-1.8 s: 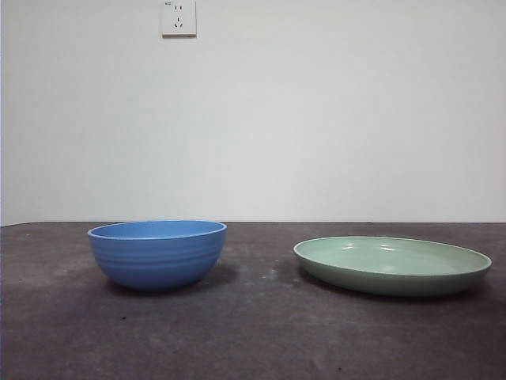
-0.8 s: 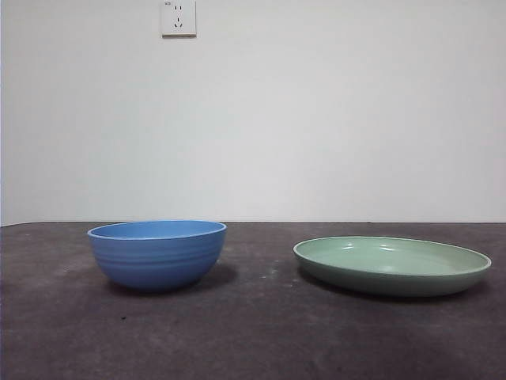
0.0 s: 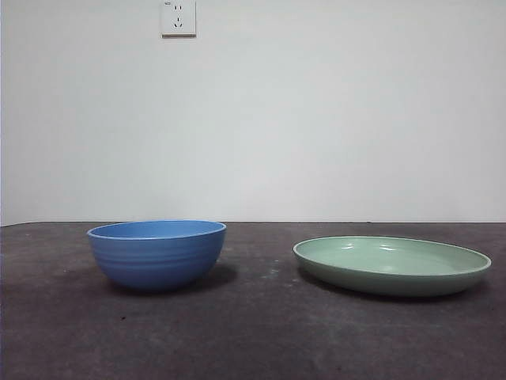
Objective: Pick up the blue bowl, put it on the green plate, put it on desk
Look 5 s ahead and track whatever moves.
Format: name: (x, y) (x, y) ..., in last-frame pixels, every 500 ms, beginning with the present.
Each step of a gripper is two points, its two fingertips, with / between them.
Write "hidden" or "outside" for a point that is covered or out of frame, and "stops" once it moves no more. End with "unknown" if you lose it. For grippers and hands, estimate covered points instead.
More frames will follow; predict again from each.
blue bowl: (157, 255) (157, 255) (157, 255) (157, 255) (157, 255) (157, 255) (157, 255) (157, 255) (156, 255) (151, 254) (169, 210)
left gripper: outside outside (10, 11)/(55, 0) (7, 32)/(60, 0) (26, 65)/(84, 8) (57, 124)/(119, 85) (70, 200)/(135, 180) (75, 239)/(133, 228) (86, 246)/(116, 240) (91, 242)/(107, 242) (110, 198)/(122, 198)

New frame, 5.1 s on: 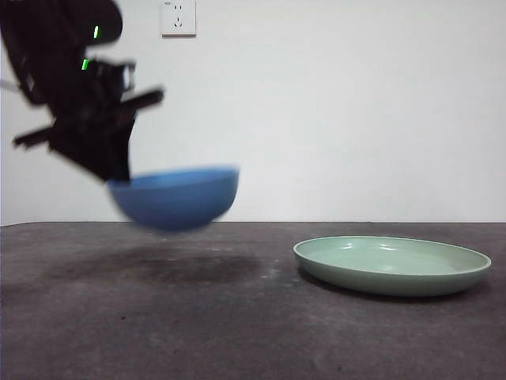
blue bowl: (174, 199) (253, 137) (330, 160) (377, 217) (386, 239) (395, 245) stops
left gripper: (115, 186)/(126, 186) (194, 137)/(204, 134) (271, 162)/(280, 159) (317, 212)/(325, 210) (325, 235)/(334, 234) (305, 233)/(345, 222) (260, 48)/(295, 28) (171, 13)/(196, 7) (111, 35)/(130, 0) (111, 40)/(130, 0) (111, 40)/(130, 0)

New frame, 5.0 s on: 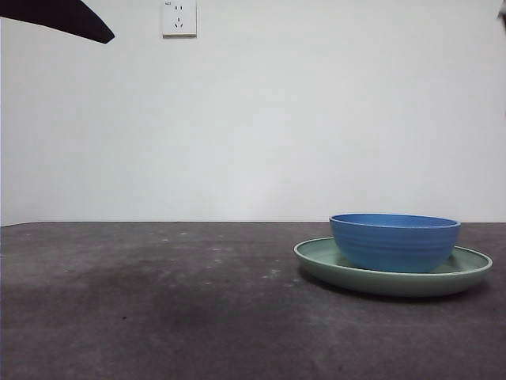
blue bowl: (395, 245) (394, 245) (391, 245) (388, 244) (370, 203) (299, 165) (245, 219) (244, 242) stops
green plate: (392, 266) (392, 266) (392, 266) (391, 266) (372, 226) (295, 190) (241, 246) (236, 268) stops
right gripper: outside (474, 224)/(504, 240) (453, 256)/(488, 267) (458, 256)/(475, 260) (441, 214)/(451, 216) (368, 177)/(377, 179) (319, 230)/(327, 234) (312, 242)/(329, 249) (333, 157)/(363, 171) (374, 52)/(404, 80) (393, 24)/(422, 65)

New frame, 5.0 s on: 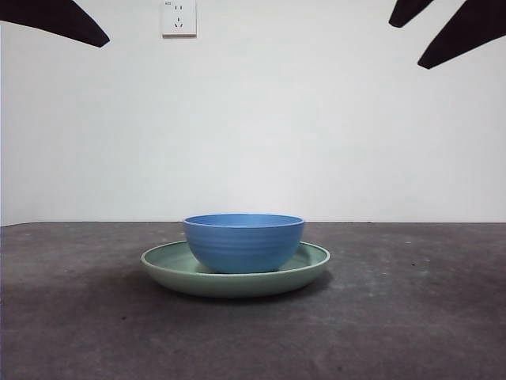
left gripper: (106, 43)/(130, 0) (110, 31)/(123, 2) (113, 21)/(120, 7) (115, 18)/(120, 9) outside outside outside outside outside outside outside
right gripper: (393, 24)/(422, 66) (396, 31)/(415, 58) (398, 37)/(408, 50) stops

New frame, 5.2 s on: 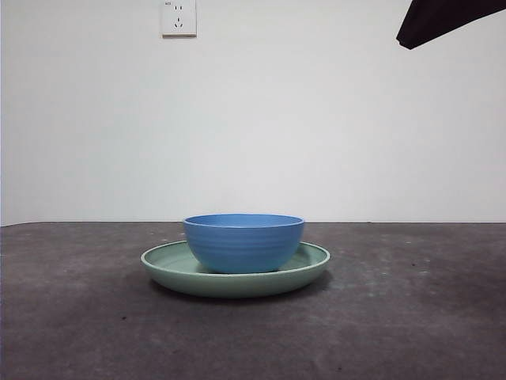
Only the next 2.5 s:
right gripper: (398, 39)/(406, 47) (421, 0)/(429, 4) outside outside outside outside

